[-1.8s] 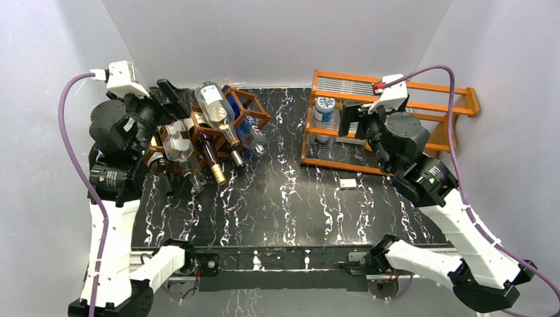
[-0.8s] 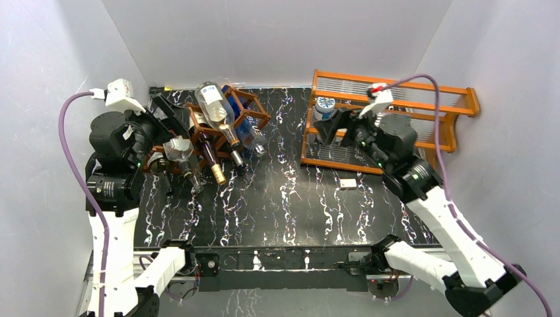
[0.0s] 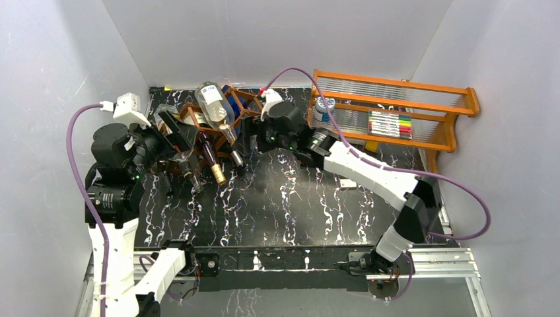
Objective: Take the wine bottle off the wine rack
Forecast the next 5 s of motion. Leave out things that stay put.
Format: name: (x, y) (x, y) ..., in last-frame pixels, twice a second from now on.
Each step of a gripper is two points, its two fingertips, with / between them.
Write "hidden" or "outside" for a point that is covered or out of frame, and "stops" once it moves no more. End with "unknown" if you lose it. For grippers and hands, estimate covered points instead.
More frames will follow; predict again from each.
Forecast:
round clear glass bottle with white label: (216, 109) (216, 109) (216, 108) (216, 108) (220, 114) (225, 115) (241, 110) (268, 110) (296, 146) (307, 176) (316, 189)
robot's left gripper: (170, 135)/(196, 126) (185, 147)/(208, 137) (187, 148)/(209, 139) (188, 149)/(210, 140) (191, 150)/(212, 141) (194, 146)/(215, 136) (194, 139)/(215, 130) (206, 129)/(226, 122) (255, 134)/(276, 141) (286, 174)/(295, 203) (319, 174)/(323, 203)
robot's right gripper: (235, 144)/(257, 138) (222, 141)/(241, 138) (219, 141)/(233, 140) (220, 141)/(230, 140) (224, 142)/(232, 144) (227, 142)/(233, 145) (239, 128)/(245, 133) (271, 128)/(275, 134) (303, 165)/(309, 170) (317, 200)/(327, 203) (322, 199)/(332, 200)

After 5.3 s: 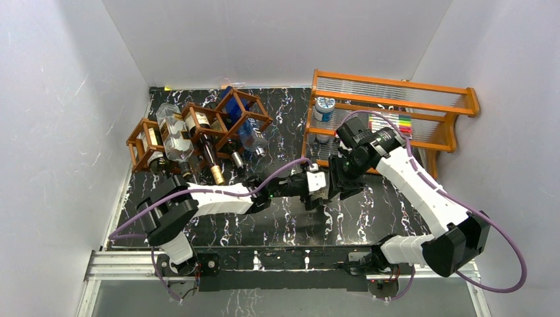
blue square glass bottle: (243, 123) (243, 123) (243, 123) (243, 123) (243, 123) (243, 123) (261, 140) (283, 182) (293, 187) (294, 189) (290, 179)
robot's left gripper: (328, 175)/(332, 200) (325, 169)/(334, 191) (310, 156)/(324, 182) (222, 118)/(248, 132) (197, 133)/(226, 141) (201, 135)/(230, 143) (233, 138)/(253, 159) (271, 157)/(277, 187) (290, 171)/(295, 201) (297, 179)/(301, 198) (290, 165)/(300, 179)
robot's right gripper: (329, 197)/(340, 198) (315, 179)/(341, 176) (311, 123)/(338, 118) (250, 133)/(273, 125) (244, 145)/(266, 141) (242, 140)/(261, 140) (262, 153)/(281, 152) (284, 184)/(303, 180) (293, 186)/(312, 183) (293, 186)/(315, 182) (307, 123)/(334, 118)

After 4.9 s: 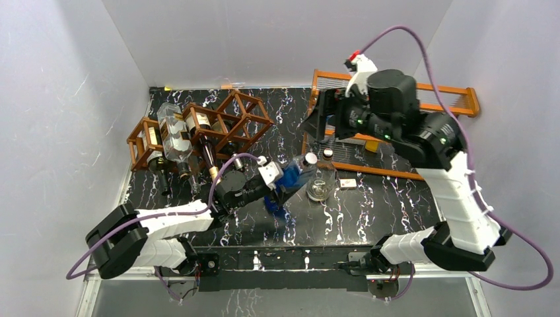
blue square glass bottle: (289, 182) (296, 167) stops
dark wine bottle with gold foil: (205, 144) (205, 144) (205, 144) (205, 144) (205, 144) (205, 144) (205, 144) (205, 144) (205, 146) (213, 165) (248, 192)
robot's left gripper: (290, 169)/(299, 185) (297, 150)/(309, 161) (300, 147)/(311, 158) (297, 150)/(307, 162) (285, 145)/(301, 167) (226, 134)/(251, 153) (169, 135)/(197, 152) (162, 131)/(192, 142) (164, 136)/(193, 145) (184, 142)/(214, 147) (196, 147)/(223, 152)
robot's right gripper: (301, 125)/(328, 121) (310, 127)/(337, 122) (315, 124)/(343, 118) (309, 132)/(336, 126) (300, 126)/(327, 119) (269, 108)/(295, 102) (214, 146)/(238, 136) (211, 172)/(229, 165) (206, 168)/(217, 165) (217, 187)/(228, 182) (261, 220)/(272, 213)

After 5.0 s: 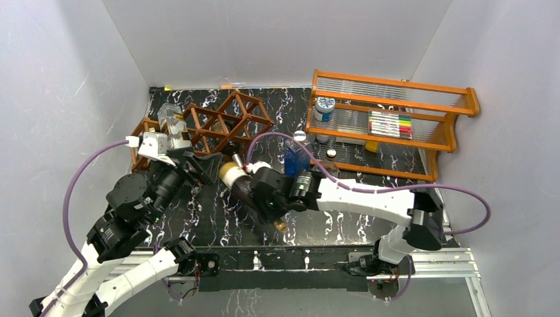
dark wine bottle with gold foil: (248, 192) (295, 217) (301, 220) (299, 217) (296, 206) (308, 196) stops
robot's left gripper: (195, 146)/(222, 151) (255, 176)/(271, 197) (306, 199)/(307, 231) (316, 207)/(318, 225) (306, 190)/(314, 207) (316, 176)/(327, 190) (311, 171)/(327, 191) (291, 162)/(308, 189) (236, 139)/(264, 159) (181, 96)/(209, 94) (159, 128)/(185, 115)
robot's right gripper: (260, 219)/(271, 213) (305, 237)/(316, 231) (309, 233)/(321, 228) (305, 227)/(317, 223) (291, 162)/(320, 156) (312, 137)/(341, 132) (305, 143)/(334, 135) (291, 133)/(322, 122) (287, 127)/(317, 115) (276, 136)/(305, 123) (254, 160)/(278, 143)

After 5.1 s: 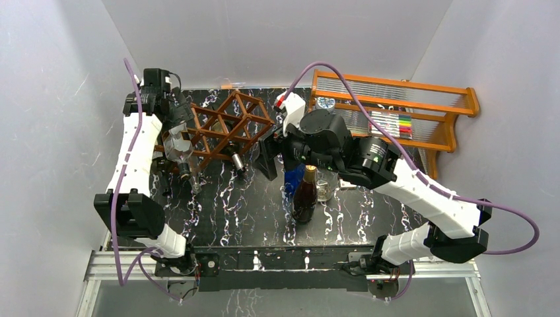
square clear bottle with dark cap: (176, 137) (176, 138) (177, 143) (186, 144) (201, 152) (207, 156) (209, 155) (224, 168) (259, 179) (270, 184) (270, 185)
robot's left gripper: (160, 134)/(185, 120) (161, 141)/(186, 127) (163, 138)/(183, 127) (172, 129)/(188, 113) (198, 147)/(200, 122) (212, 157)/(203, 131) (214, 161)/(202, 136) (203, 188)/(199, 157) (170, 187)/(188, 162) (155, 191)/(179, 173) (157, 191)/(176, 175)
robot's right gripper: (253, 162)/(277, 145) (252, 166)/(275, 149) (251, 166)/(274, 149) (248, 172)/(267, 148) (237, 204)/(240, 171) (203, 173)/(216, 143) (203, 151)/(210, 140) (218, 163)/(225, 153) (248, 165)/(254, 157) (257, 166)/(263, 159) (246, 165)/(265, 146)

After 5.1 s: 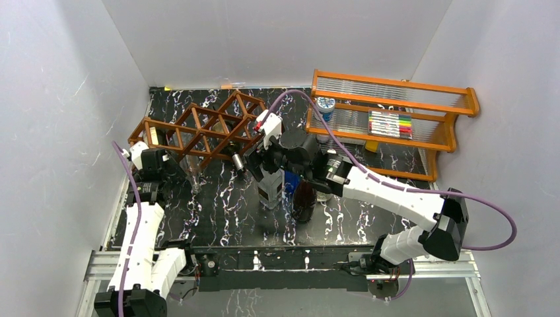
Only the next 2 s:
slim clear glass bottle: (188, 163) (188, 163) (186, 164) (198, 159) (200, 158)
green wine bottle with black neck: (157, 158) (158, 160) (161, 166) (173, 162) (175, 164)
robot's left gripper: (157, 188)/(175, 174) (168, 182)/(174, 178) (174, 190)/(180, 185) (188, 190)/(193, 185) (174, 185)/(195, 167)
robot's right gripper: (244, 163)/(264, 144) (240, 155)/(260, 132) (226, 163)/(243, 137) (206, 191)/(214, 160) (200, 192)/(216, 166)

